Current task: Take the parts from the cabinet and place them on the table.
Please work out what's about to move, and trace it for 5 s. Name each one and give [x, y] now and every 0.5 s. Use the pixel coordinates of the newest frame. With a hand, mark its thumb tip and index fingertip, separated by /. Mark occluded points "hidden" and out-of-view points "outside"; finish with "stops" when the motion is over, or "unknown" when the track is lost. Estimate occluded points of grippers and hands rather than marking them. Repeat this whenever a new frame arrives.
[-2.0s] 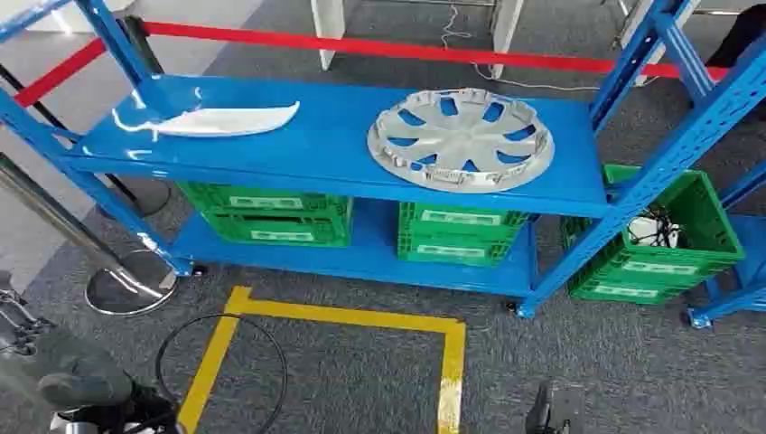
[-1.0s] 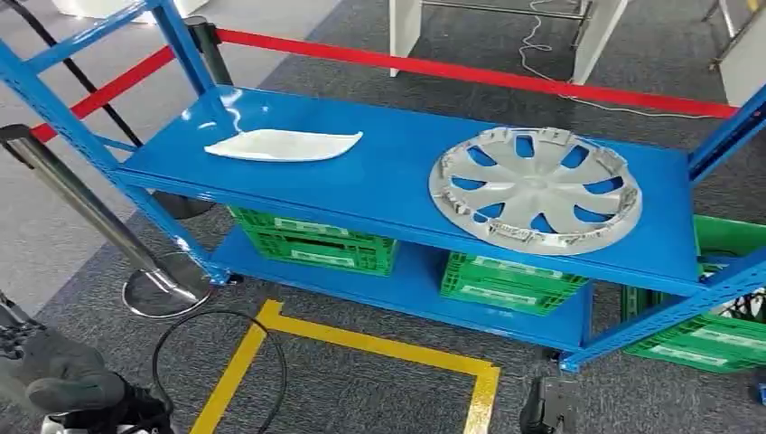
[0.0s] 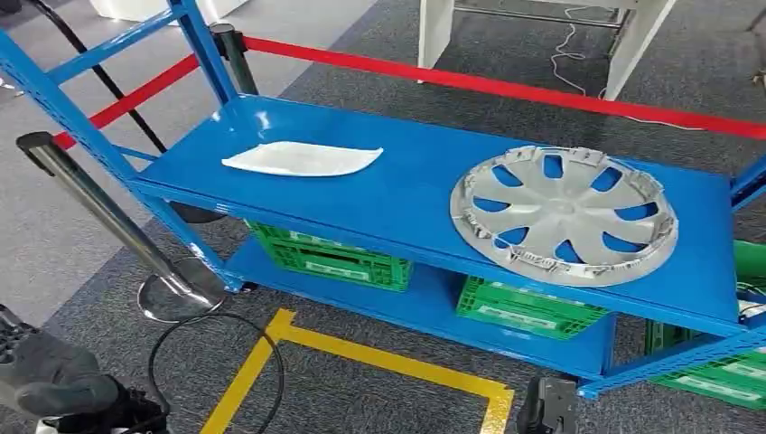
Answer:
white plastic mirror cover: [303, 158] [299, 173] [296, 188] [314, 195] [287, 199] [314, 197] [304, 195] [300, 195] [298, 195] [318, 194] [299, 195]
left robot hand: [24, 398]/[0, 295] [22, 399]/[0, 296] [19, 399]/[0, 297] [17, 396]/[0, 296] [32, 394]/[0, 288] [201, 311]/[139, 222] [274, 228]/[219, 161] [275, 198]/[235, 141] [256, 201]/[231, 149] [274, 195]/[250, 145] [266, 224]/[279, 167]
right robot hand: [535, 379]/[524, 416] [535, 377]/[522, 415] [535, 375]/[521, 414] [533, 374]/[519, 414] [535, 374]/[522, 414] [530, 369]/[517, 410] [520, 360]/[510, 402] [517, 361]/[507, 402] outside outside outside

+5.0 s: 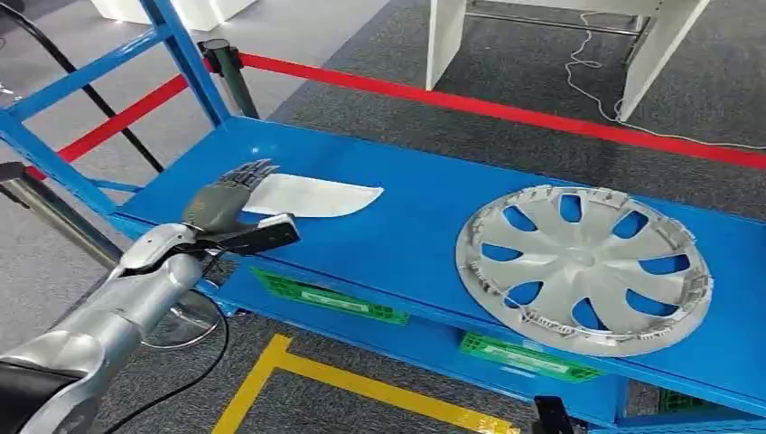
left robot hand: [266, 224]/[279, 167] [265, 244]/[298, 191] [259, 248]/[291, 194] [247, 247]/[280, 192] [239, 246]/[271, 190] [230, 246]/[262, 189] [230, 245]/[263, 188] [221, 240]/[251, 186] stops

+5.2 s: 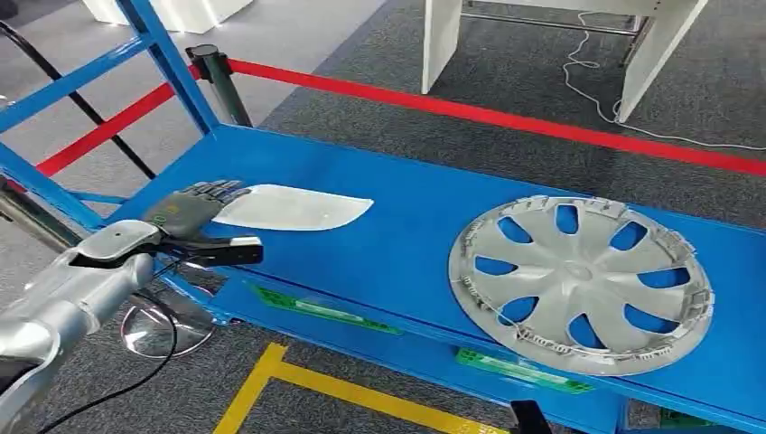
white plastic mirror cover: [287, 207] [297, 211] [300, 212] [302, 212] [308, 211] [314, 212] [291, 215] [305, 213] [290, 212] [267, 211] [256, 209]
left robot hand: [223, 242]/[251, 191] [224, 247]/[253, 193] [224, 250]/[254, 194] [226, 249]/[260, 194] [234, 252]/[270, 197] [249, 258]/[284, 203] [264, 264]/[293, 209] [253, 256]/[272, 224] [243, 253]/[257, 231] [235, 252]/[243, 236] [232, 250]/[236, 237]

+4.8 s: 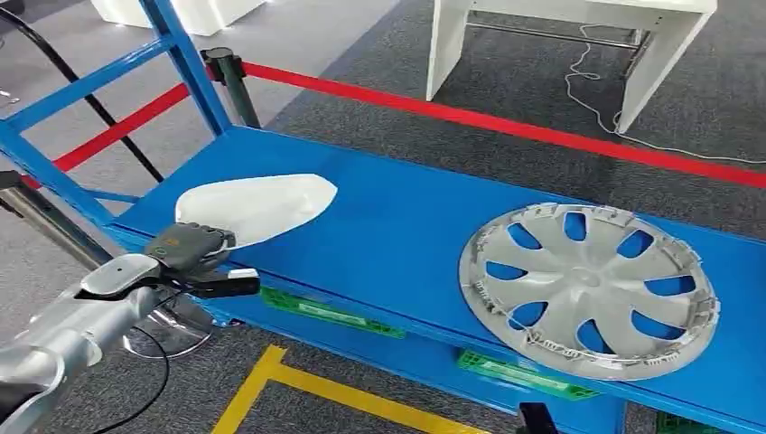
white plastic mirror cover: [254, 211] [258, 206] [268, 200] [298, 191] [327, 182] [352, 179] [359, 197] [364, 211] [363, 213] [365, 223] [350, 221]
left robot hand: [230, 252]/[235, 239] [234, 247]/[239, 235] [245, 243]/[249, 231] [277, 241]/[282, 229] [309, 240]/[314, 228] [337, 242]/[341, 230] [345, 260]/[349, 249] [352, 275]/[356, 264] [352, 280]/[356, 270] [353, 289]/[357, 278] [349, 292]/[353, 280]

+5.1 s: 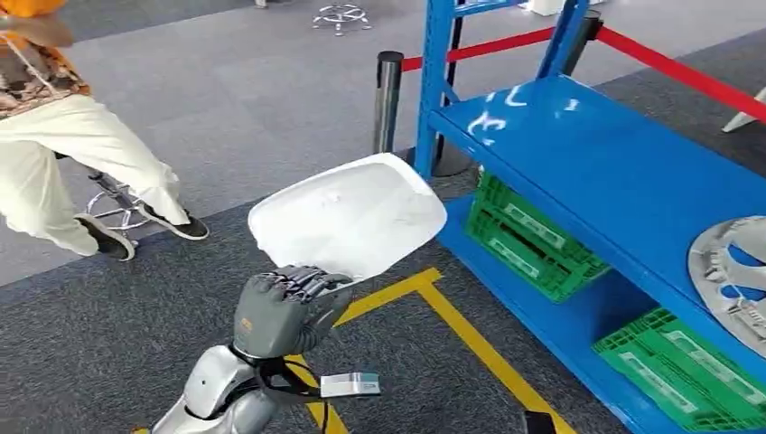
white plastic mirror cover: [347, 221] [358, 231] [363, 231] [336, 220] [320, 212] [323, 212] [330, 213] [331, 215] [335, 216] stops

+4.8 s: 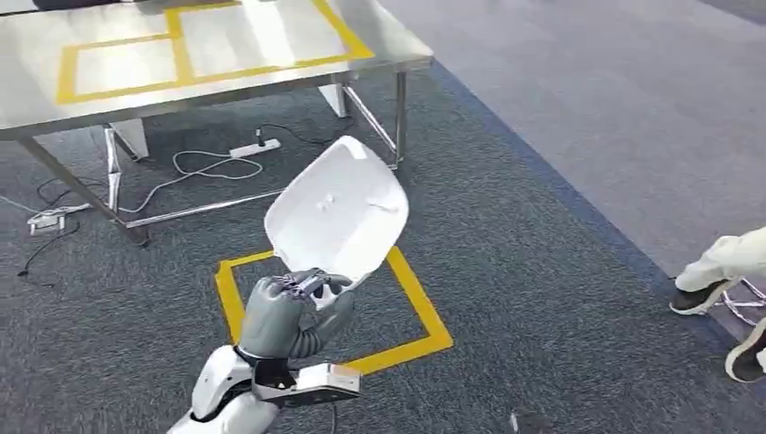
white plastic mirror cover: [337, 216] [342, 220] [347, 222] [349, 225] [343, 228] [330, 229] [317, 231] stops
left robot hand: [351, 293]/[351, 282] [355, 296]/[355, 285] [360, 297]/[360, 286] [360, 300]/[360, 288] [354, 303]/[354, 291] [344, 304]/[344, 292] [335, 305]/[334, 293] stops

